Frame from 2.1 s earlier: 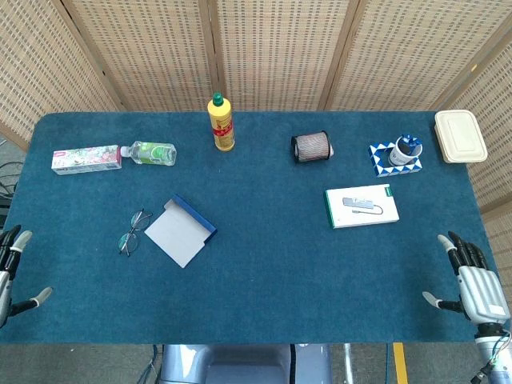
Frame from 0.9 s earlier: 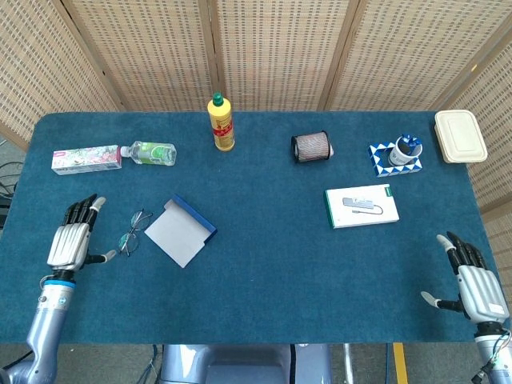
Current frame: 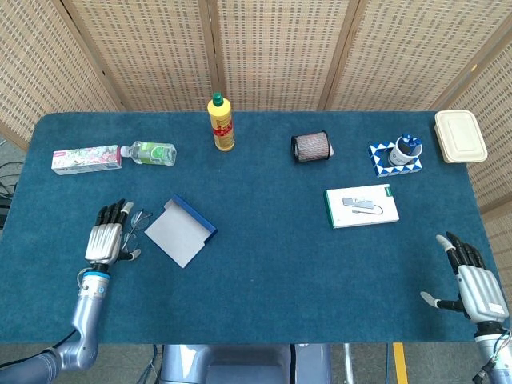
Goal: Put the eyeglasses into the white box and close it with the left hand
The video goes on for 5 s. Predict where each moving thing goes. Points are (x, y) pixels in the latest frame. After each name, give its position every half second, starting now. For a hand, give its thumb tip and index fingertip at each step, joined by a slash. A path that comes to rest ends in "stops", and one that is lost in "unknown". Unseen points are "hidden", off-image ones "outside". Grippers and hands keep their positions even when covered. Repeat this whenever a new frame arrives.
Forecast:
thin-framed eyeglasses: (134, 230) (130, 227) (126, 227) (125, 227) (125, 227) (125, 227) (126, 227) (126, 225) (125, 223) (141, 224) (167, 227)
left robot hand: (140, 250)/(132, 203) (126, 245)/(114, 198) (106, 235)/(91, 188) (107, 235)/(100, 202) (113, 229)/(112, 210) (120, 228)/(119, 213) (126, 226)/(126, 216) (126, 225)/(126, 220) (124, 224)/(124, 220) (139, 225)/(139, 221) (164, 227)/(166, 222)

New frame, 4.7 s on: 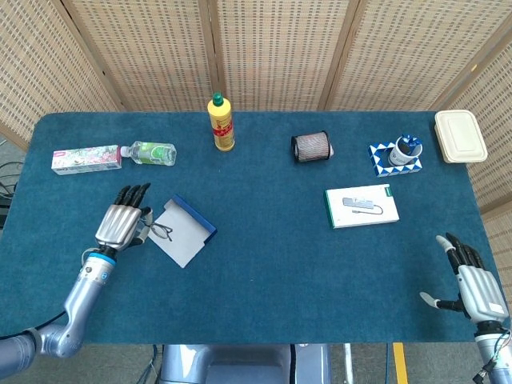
thin-framed eyeglasses: (152, 226) (177, 228) (178, 226) (181, 225) stops
left robot hand: (149, 226)/(150, 222) (174, 228)/(177, 222) (173, 227)/(176, 221) (177, 225)/(181, 219) (178, 227)/(193, 210) (172, 235)/(197, 204) (169, 246)/(196, 209) (160, 252)/(184, 213) (154, 252)/(177, 213) stops

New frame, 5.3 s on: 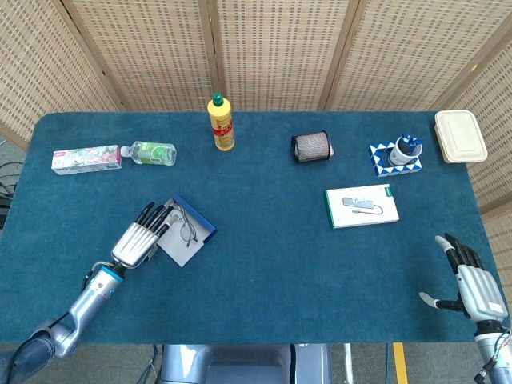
thin-framed eyeglasses: (184, 225) (184, 225) (184, 224) (184, 223) (182, 225) (170, 236) (160, 244) (159, 246) hidden hidden hidden
blue glasses box with white lining: (181, 231) (181, 231) (181, 230) (181, 229) (180, 229) (171, 235) (162, 242) stops
left robot hand: (157, 247)/(178, 216) (158, 247)/(178, 217) (159, 246)/(178, 218) (159, 244)/(172, 225) (159, 243)/(169, 227) (150, 242)/(159, 231) (142, 243)/(149, 234) (144, 243)/(152, 233) (149, 241)/(161, 225) (148, 240)/(168, 206) (143, 253)/(168, 210)

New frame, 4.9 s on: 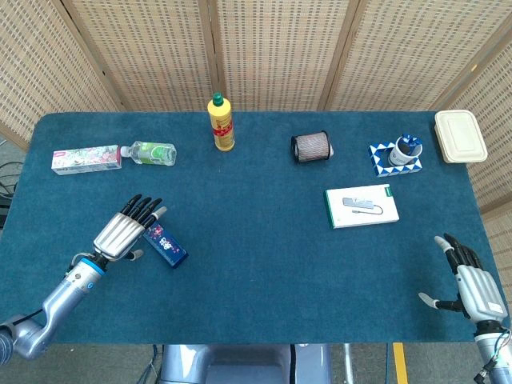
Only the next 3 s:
blue glasses box with white lining: (162, 244) (162, 244) (162, 246) (160, 245) (162, 241) (168, 234) (170, 232)
left robot hand: (142, 252)/(166, 209) (150, 258)/(178, 217) (153, 258)/(182, 218) (153, 256)/(174, 223) (157, 251)/(178, 220) (172, 247)/(191, 214) (144, 243)/(160, 197)

